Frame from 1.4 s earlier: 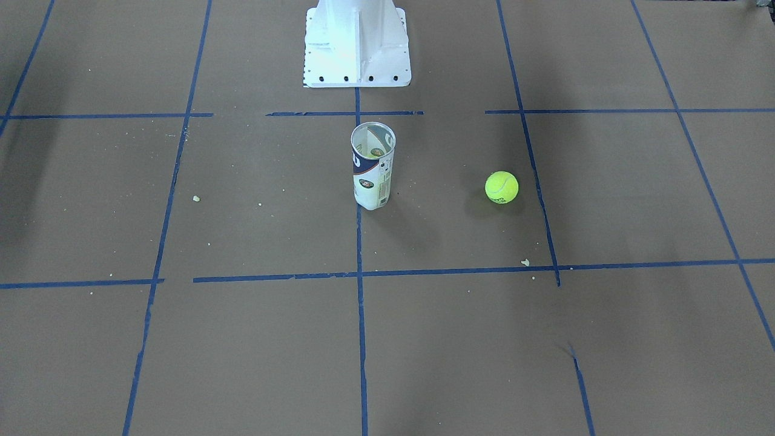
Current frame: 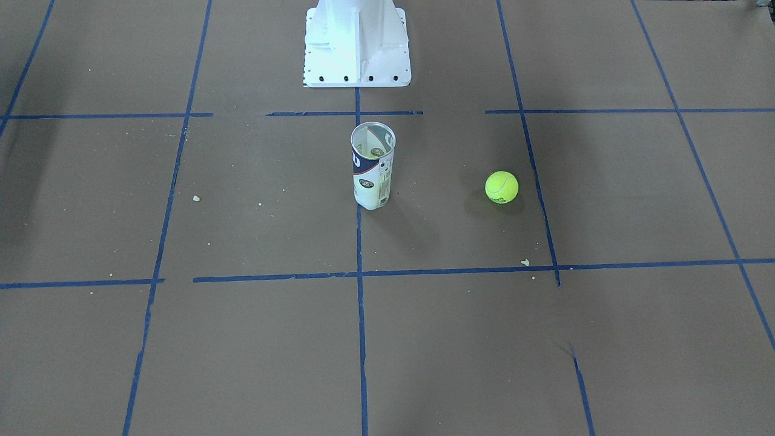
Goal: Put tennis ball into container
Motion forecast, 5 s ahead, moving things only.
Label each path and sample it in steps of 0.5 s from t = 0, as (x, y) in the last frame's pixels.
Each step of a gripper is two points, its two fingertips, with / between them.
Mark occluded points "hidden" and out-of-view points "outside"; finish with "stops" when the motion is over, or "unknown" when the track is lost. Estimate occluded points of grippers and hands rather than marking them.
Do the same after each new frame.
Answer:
yellow-green tennis ball: (501, 187) (501, 187) (501, 187) (501, 187) (501, 187) (501, 187) (501, 187) (502, 185) (503, 175) (487, 161) (452, 145)
robot's left gripper: outside outside (721, 182)/(675, 175) (608, 190)/(566, 188) (543, 192)/(503, 194) (527, 193)/(488, 197) (521, 193)/(483, 196) (519, 192)/(483, 196) (515, 191)/(489, 193) (520, 160)/(491, 163) (498, 119)/(465, 122)

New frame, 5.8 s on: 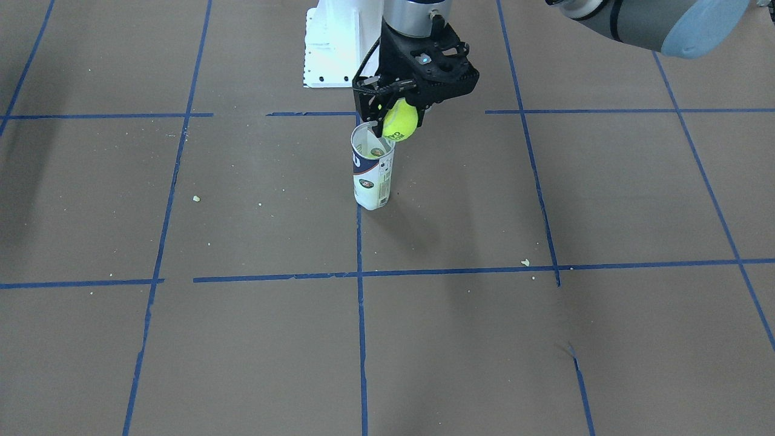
yellow-green tennis ball: (398, 120) (390, 126) (382, 131) (374, 137) (374, 142) (373, 147) stops
robot's left gripper: (417, 123)/(382, 132) (395, 125)/(361, 135) (395, 128)/(361, 138) (401, 123)/(354, 137) (414, 119)/(365, 131) (491, 134)/(438, 136) (643, 167)/(585, 163) outside/(752, 161) outside outside outside

